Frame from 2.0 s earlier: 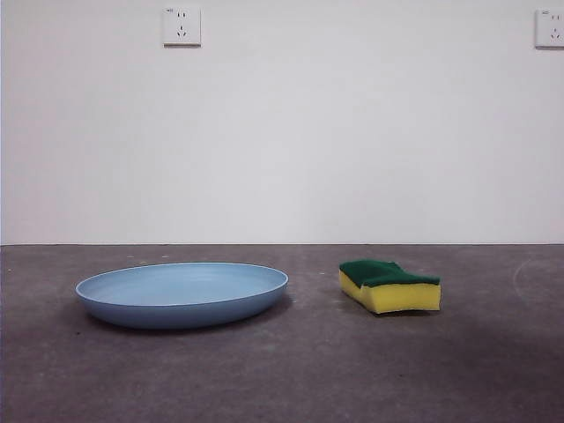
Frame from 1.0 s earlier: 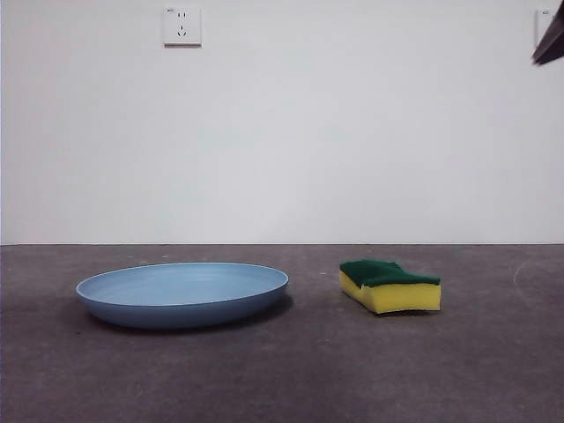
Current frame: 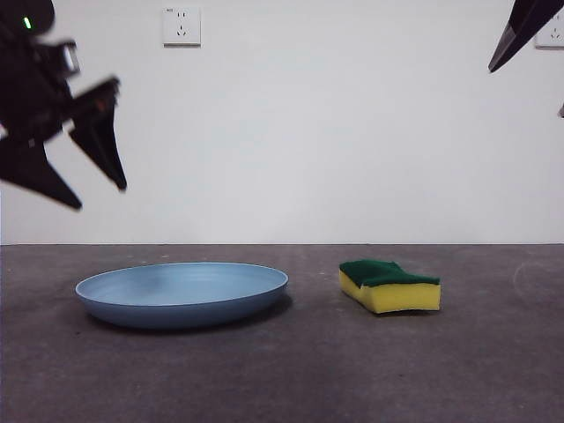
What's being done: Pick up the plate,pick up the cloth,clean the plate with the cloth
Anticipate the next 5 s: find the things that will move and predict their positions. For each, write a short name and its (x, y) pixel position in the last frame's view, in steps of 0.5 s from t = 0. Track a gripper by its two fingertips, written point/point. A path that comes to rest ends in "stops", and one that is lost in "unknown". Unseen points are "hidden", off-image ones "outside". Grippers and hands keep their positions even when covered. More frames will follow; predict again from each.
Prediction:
blue plate: (182, 294) (182, 294) (186, 276) (174, 138) (148, 93) (149, 100) (171, 161) (274, 151) (278, 148) (288, 131) (285, 146)
yellow and green sponge: (389, 287) (389, 287) (389, 287) (389, 287) (388, 288) (386, 275) (365, 146) (292, 116) (284, 149) (254, 119) (354, 135)
left gripper: (79, 208)/(123, 189) (89, 294)/(135, 281) (105, 271)/(114, 270) (91, 131)/(101, 130) (62, 86)/(72, 85) (63, 92)/(73, 91) (87, 143)/(96, 142) (178, 137)/(188, 136) (180, 132)/(189, 130) (186, 121)/(196, 119) (185, 127)/(195, 126)
right gripper: (490, 71)/(560, 115) (491, 72)/(560, 115) (480, 74)/(548, 116) (398, 112)/(460, 142) (360, 240)/(411, 245) (377, 269)/(403, 268) (368, 140)/(383, 139) (294, 108)/(306, 109) (288, 137)/(303, 138) (257, 113)/(271, 116) (352, 133)/(364, 133)

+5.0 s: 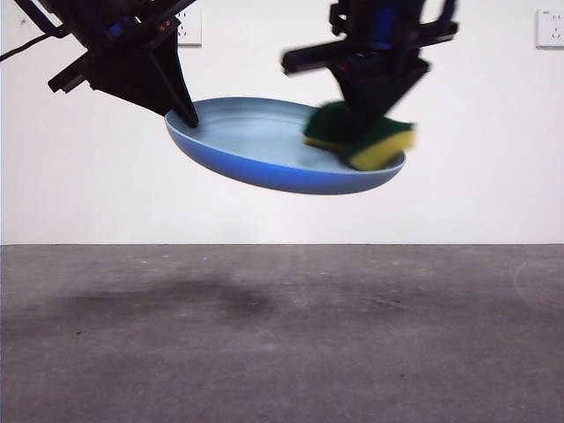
blue plate: (285, 146) (253, 155) (195, 258) (183, 285) (179, 295) stops
yellow and green sponge: (359, 136) (298, 147) (359, 17) (378, 48) (349, 230) (375, 287) stops
left gripper: (185, 127)/(195, 126) (163, 133)/(172, 132) (120, 214)/(129, 215) (113, 198)/(165, 190) (76, 53)/(143, 25) outside outside outside outside outside outside
right gripper: (356, 134)/(368, 134) (298, 138)/(312, 138) outside (380, 53)/(395, 54) (347, 224)/(361, 224) (328, 283)/(394, 277) (339, 96)/(421, 118) outside (453, 4)/(458, 7) (472, 71)/(477, 78) (472, 71)/(477, 78)

